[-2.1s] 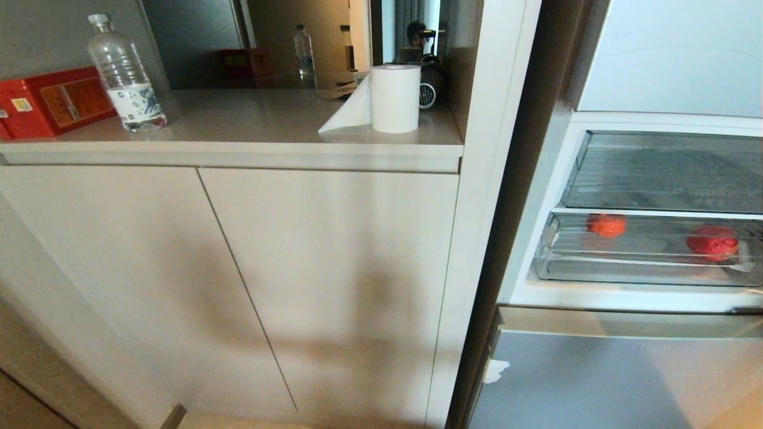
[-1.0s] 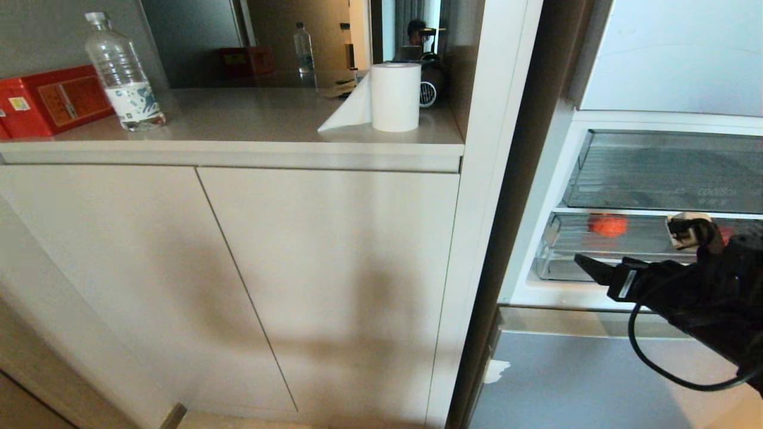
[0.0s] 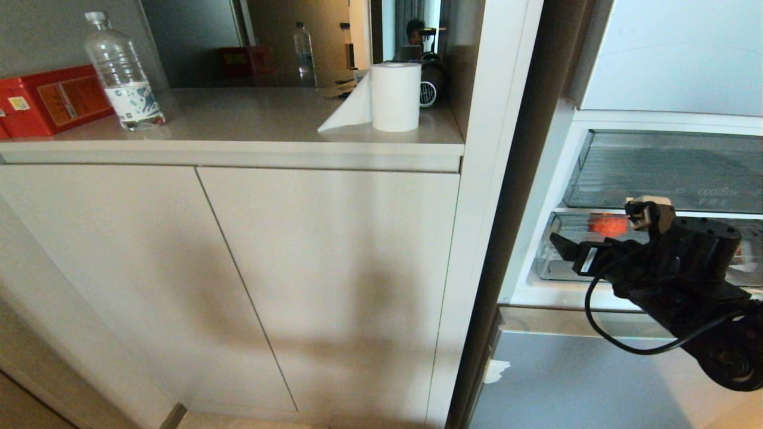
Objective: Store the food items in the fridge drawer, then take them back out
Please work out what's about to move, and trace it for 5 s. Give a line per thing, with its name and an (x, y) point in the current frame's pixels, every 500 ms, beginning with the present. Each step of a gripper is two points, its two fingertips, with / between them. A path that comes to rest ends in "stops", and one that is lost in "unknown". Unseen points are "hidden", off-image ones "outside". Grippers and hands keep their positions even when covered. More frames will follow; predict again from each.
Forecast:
clear plastic fridge drawer: (653, 244) (653, 244) (653, 244) (653, 244) (656, 246) (661, 251) (676, 264) (685, 271) stops
small orange pumpkin: (607, 224) (607, 224) (607, 224) (607, 224) (608, 225) (612, 229) (626, 242) (639, 253) stops
red apple: (713, 243) (713, 243) (713, 243) (713, 243) (715, 245) (722, 250) (746, 265) (760, 276) stops
robot's right gripper: (548, 233)/(600, 237) (541, 235)/(592, 238) (535, 235)/(585, 238) (529, 237)/(557, 238) (538, 240)/(539, 240) (546, 250)/(547, 250) (567, 271)/(569, 271) (588, 299)/(616, 298) (634, 307)/(685, 305) (693, 277)/(738, 280) (662, 246)/(664, 247)

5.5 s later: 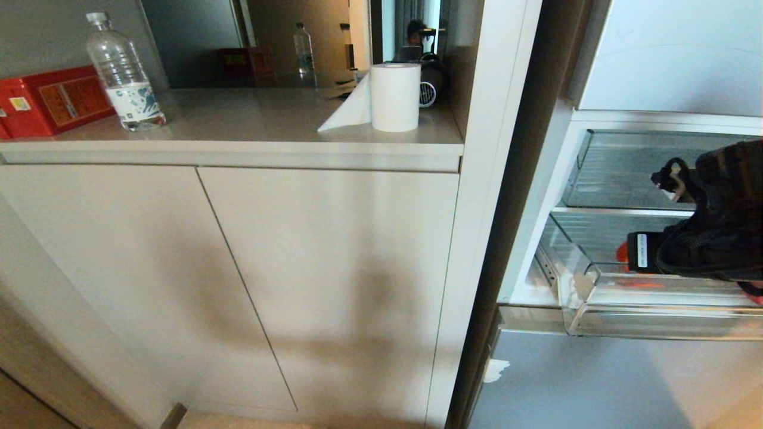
clear plastic fridge drawer: (685, 273) (695, 291) (704, 310) (711, 322) stops
small orange pumpkin: (640, 255) (659, 275) (678, 295) (690, 309) (690, 309) (690, 309) (689, 309) (711, 296) hidden hidden hidden
robot's right gripper: (624, 251)/(625, 251) (645, 281)/(647, 281) (691, 304)/(693, 304) (660, 286)/(693, 290) (660, 275)/(720, 286) (645, 281)/(711, 296) (650, 290)/(699, 301) (663, 282)/(710, 292) (724, 239)/outside outside outside

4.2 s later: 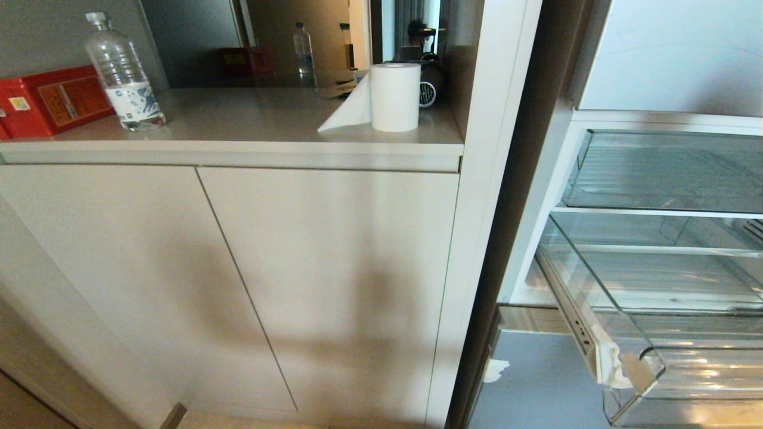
clear plastic fridge drawer: (711, 322) (711, 322) (711, 322) (669, 307) (544, 265) (517, 260) (491, 256) (466, 253) stops
red apple: hidden hidden hidden hidden (635, 262) (605, 254) (574, 246) (546, 238) stops

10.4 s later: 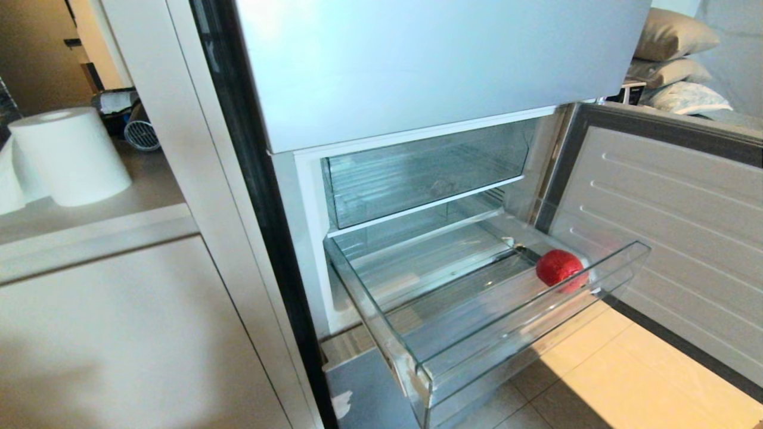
clear plastic fridge drawer: (473, 300) (472, 307) (470, 313) stops
red apple: (561, 271) (557, 279) (553, 287) (550, 293) stops
robot's right gripper: outside outside outside outside (757, 333)/(759, 333) (597, 257)/(628, 257) (541, 263)/(584, 261) (531, 278)/(578, 276) (523, 277)/(570, 277) (515, 270)/(564, 273) (511, 271)/(561, 278)

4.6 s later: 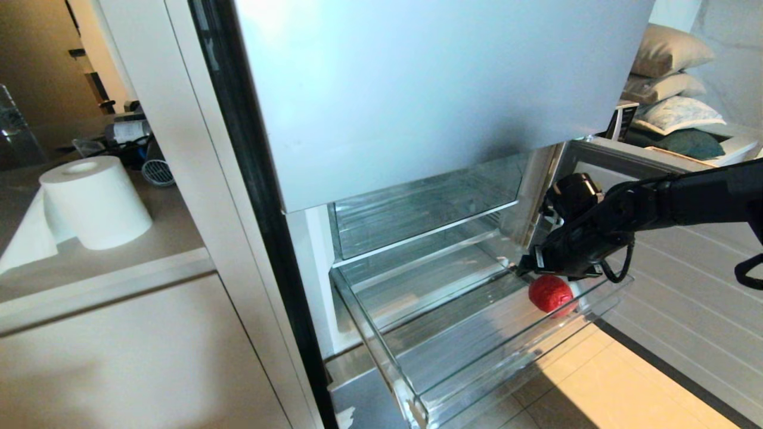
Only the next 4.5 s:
robot's right gripper: (513, 270)/(562, 274) (509, 271)/(559, 278) (490, 266)/(539, 276) (494, 251)/(545, 261) (507, 264)/(559, 271) (523, 277)/(578, 280) (526, 281)/(582, 283) (517, 267)/(570, 271) (520, 271)/(573, 274) (518, 276)/(572, 280)

